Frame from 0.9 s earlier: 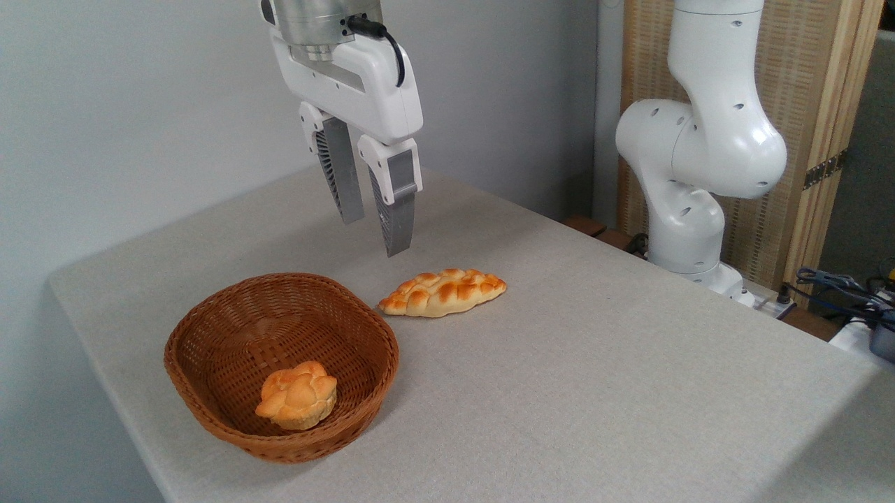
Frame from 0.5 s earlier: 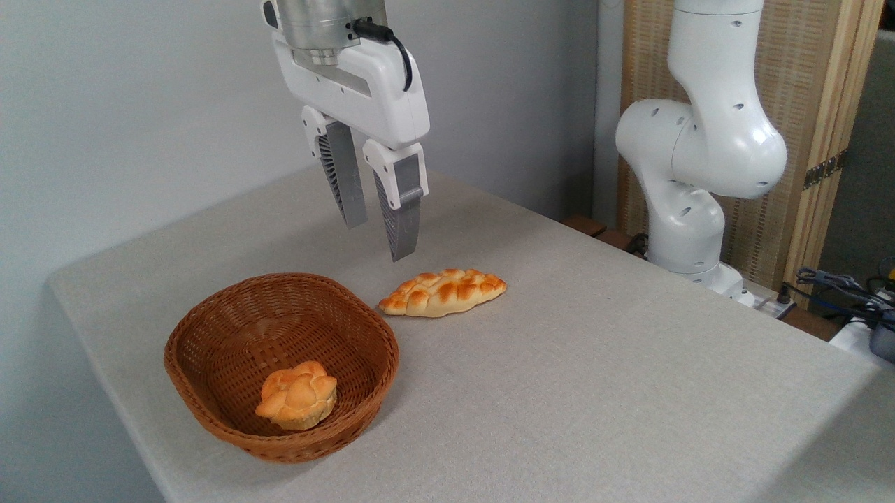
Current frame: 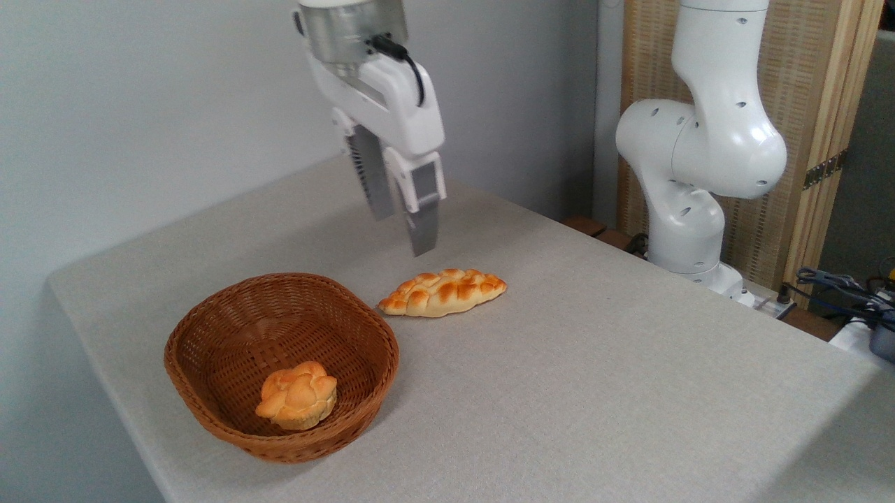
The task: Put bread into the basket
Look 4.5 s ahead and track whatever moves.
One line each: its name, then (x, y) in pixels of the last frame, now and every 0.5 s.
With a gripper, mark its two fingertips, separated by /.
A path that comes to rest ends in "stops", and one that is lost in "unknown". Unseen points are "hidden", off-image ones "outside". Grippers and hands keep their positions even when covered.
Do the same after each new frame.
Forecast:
long braided bread: (442, 293) (442, 293) (442, 293) (442, 293) (388, 305) (320, 319) (266, 330) (275, 357) stops
robot gripper: (383, 217)/(425, 251) (425, 233)/(450, 265) (433, 255)/(453, 281) (440, 277)/(457, 297) (391, 292)/(407, 310) (328, 305)/(344, 322) (276, 316)/(294, 333) (269, 302)/(300, 340) (316, 238)/(351, 273) (329, 221)/(373, 252)

